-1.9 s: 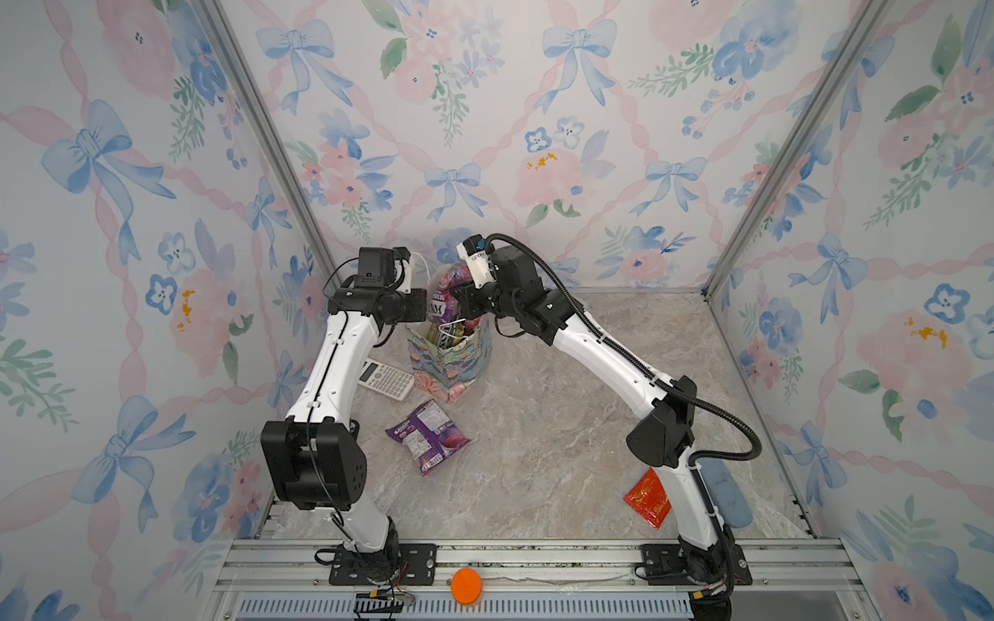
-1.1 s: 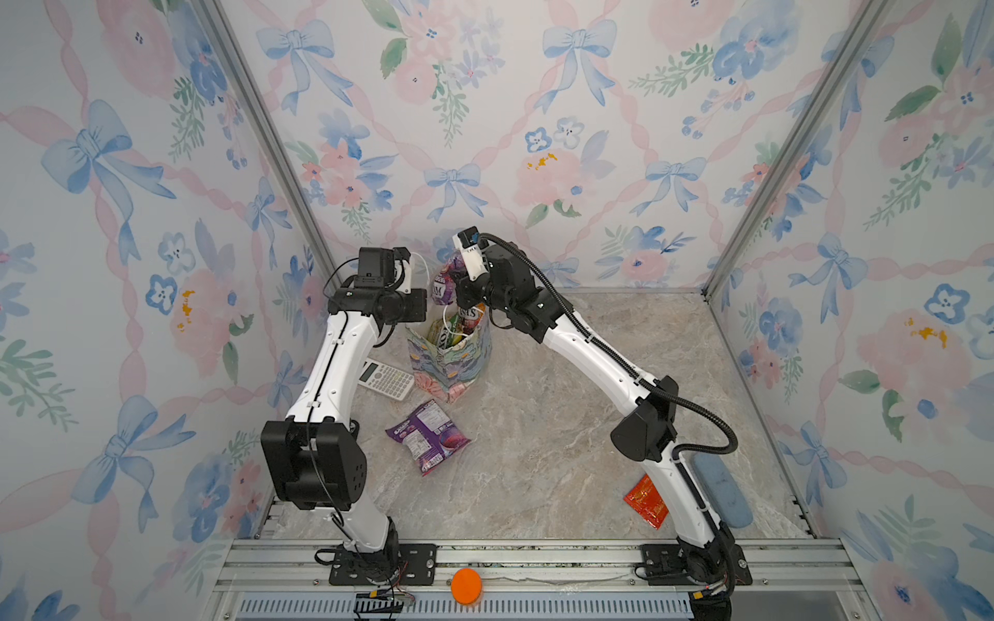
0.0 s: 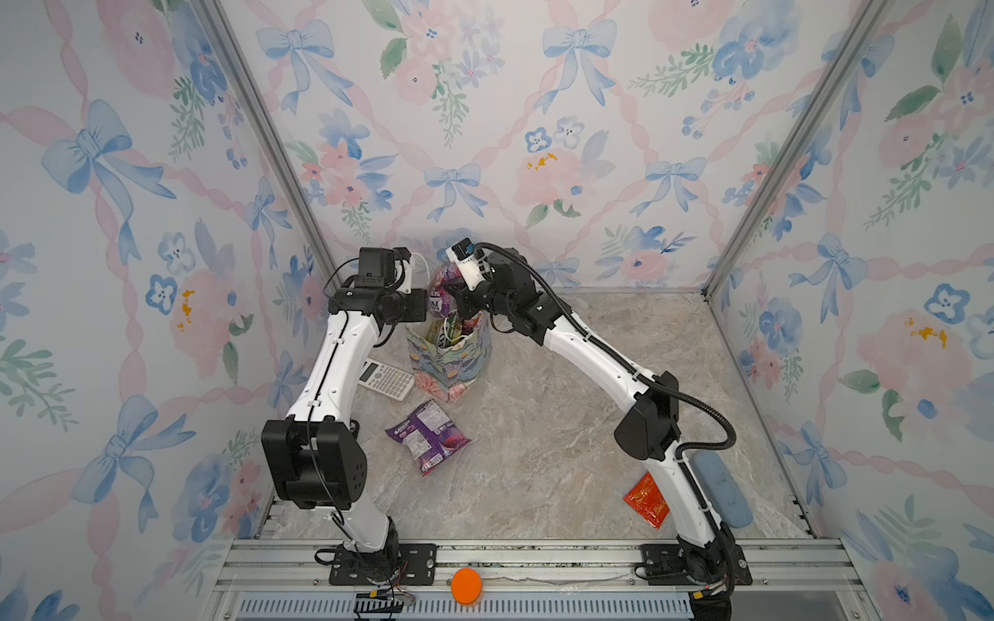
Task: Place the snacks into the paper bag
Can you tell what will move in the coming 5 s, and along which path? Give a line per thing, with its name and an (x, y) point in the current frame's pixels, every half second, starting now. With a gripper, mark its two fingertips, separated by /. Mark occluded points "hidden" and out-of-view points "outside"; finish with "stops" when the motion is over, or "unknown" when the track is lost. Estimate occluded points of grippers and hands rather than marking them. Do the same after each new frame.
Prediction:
small pink and purple snack pouch: (447, 290) (455, 245) (457, 252) (457, 270) (458, 288) (452, 308) (443, 326) stops
robot's right gripper: (445, 284)/(446, 283) (455, 245)/(456, 244) (458, 242)/(458, 241) (460, 268)/(460, 268) (463, 277)/(463, 276) (453, 298)/(453, 297) (440, 297)/(473, 279) (488, 276)/(521, 264) (520, 389)/(551, 378) (492, 424)/(512, 414) (461, 439)/(479, 428)

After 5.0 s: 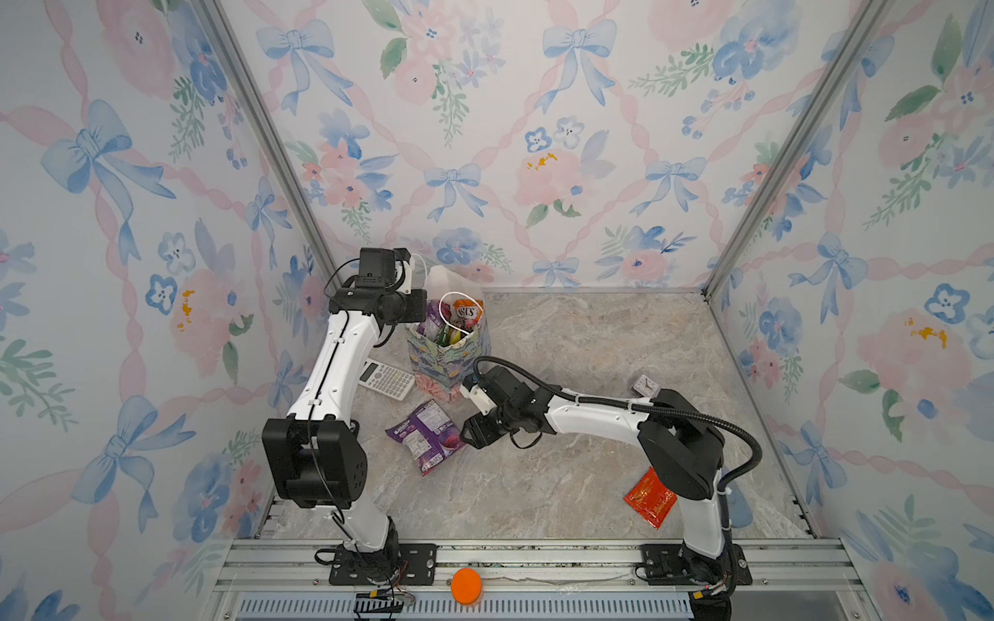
purple and white snack bag: (429, 435) (427, 435) (426, 435) (437, 438) (458, 438) (505, 421) (505, 421) (502, 421) (494, 418) (509, 403) (524, 352)
robot's right gripper: (461, 439)/(479, 428) (448, 440)/(465, 428) (443, 444)/(455, 435) (453, 441)/(454, 440) (492, 438)/(493, 437) (528, 432)/(536, 431) (530, 415)/(545, 417) (512, 415)/(523, 417) (506, 414)/(508, 414) (517, 393)/(519, 393) (526, 344)/(528, 344)

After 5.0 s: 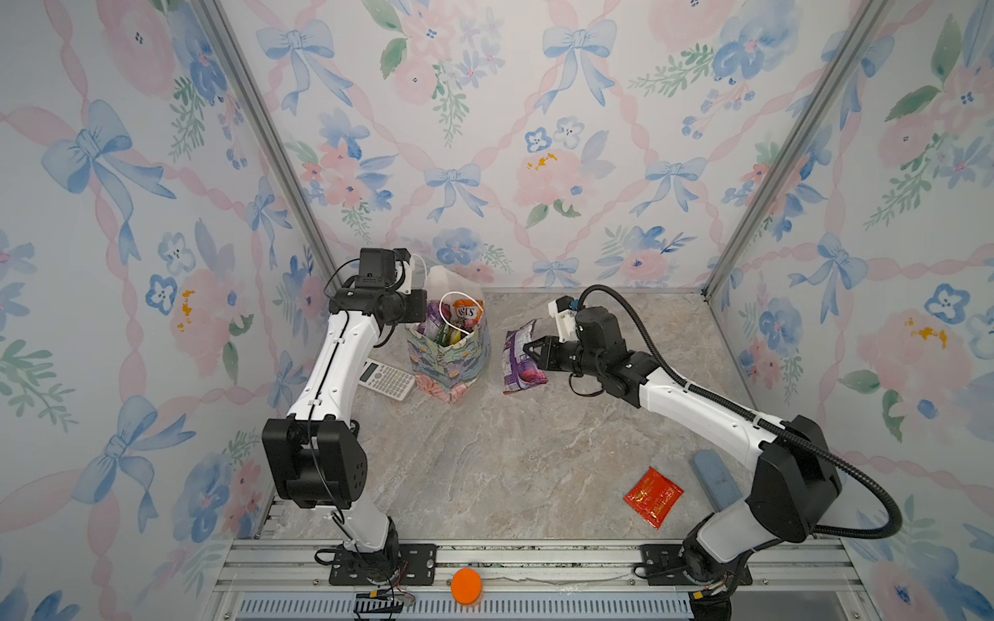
purple and white snack bag: (523, 357) (525, 283) (497, 259) (466, 252) (453, 274) (451, 289) (452, 295) (451, 292) (451, 305) (452, 322) (453, 323)
robot's right gripper: (526, 347)/(528, 347) (529, 274)/(531, 274) (501, 245)/(503, 244) (466, 247)/(469, 246) (447, 271)/(450, 271) (443, 275)/(445, 275) (454, 290)/(457, 289) (452, 285)/(455, 285) (443, 292)/(451, 292) (453, 272)/(485, 272) (540, 317)/(576, 318)

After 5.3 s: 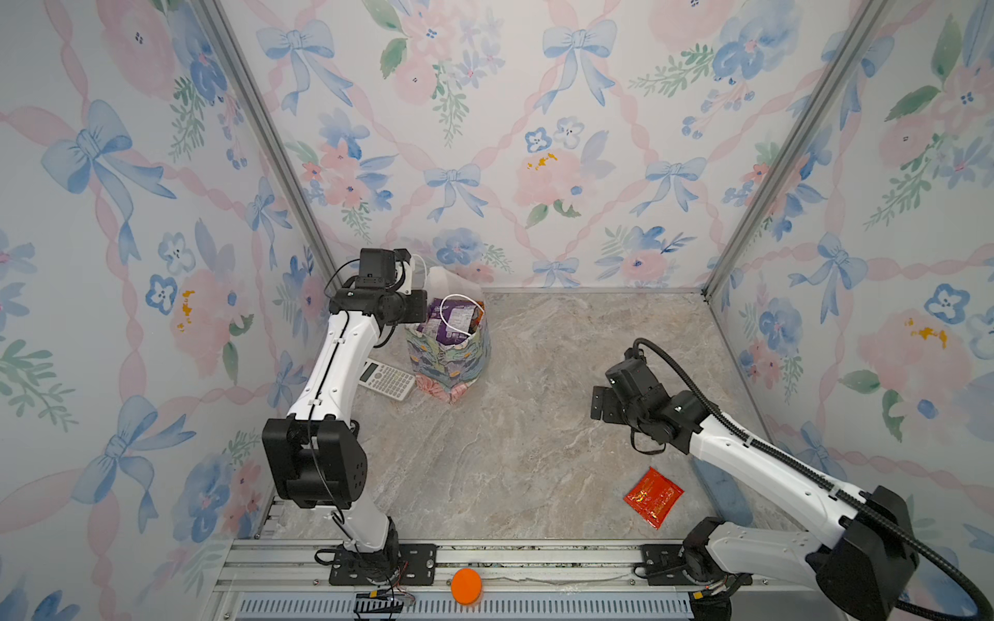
red snack packet: (654, 497) (654, 497) (654, 497) (626, 480) (596, 461) (582, 453) (581, 451) (576, 438) (571, 425) (560, 392) (537, 325)
robot's right gripper: (595, 399)/(636, 403) (632, 466)/(676, 479) (629, 473)/(671, 492) (612, 473)/(652, 492) (556, 446)/(595, 452) (579, 447)/(608, 453) (582, 449)/(603, 454) (584, 449)/(590, 451) (583, 444)/(584, 444) (569, 384)/(570, 385) (546, 316)/(547, 317)

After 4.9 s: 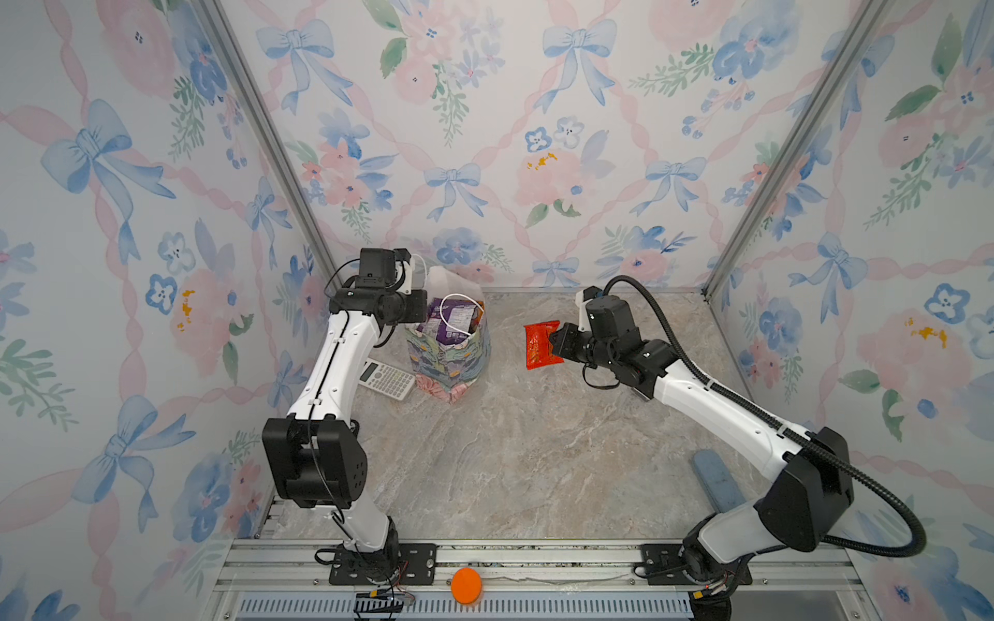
red snack packet: (544, 345) (517, 284) (479, 267) (451, 283) (443, 314) (438, 333) stops
robot's left gripper: (421, 308)/(421, 308) (421, 308)/(421, 308) (421, 308)/(421, 308) (421, 308)/(421, 308) (421, 308)/(421, 308) (420, 308)/(422, 308) (399, 306)/(437, 305) (375, 322)/(420, 320) (379, 381)/(420, 375) (375, 390)/(415, 385) (383, 382)/(421, 379)
robot's right gripper: (552, 336)/(553, 337) (526, 276)/(527, 276) (491, 245)/(492, 245) (456, 277)/(457, 277) (444, 290)/(459, 290) (470, 256)/(500, 259) (541, 264)/(572, 266) (608, 327)/(646, 326) (642, 373)/(684, 374) (638, 386)/(677, 386) (638, 374)/(677, 375)

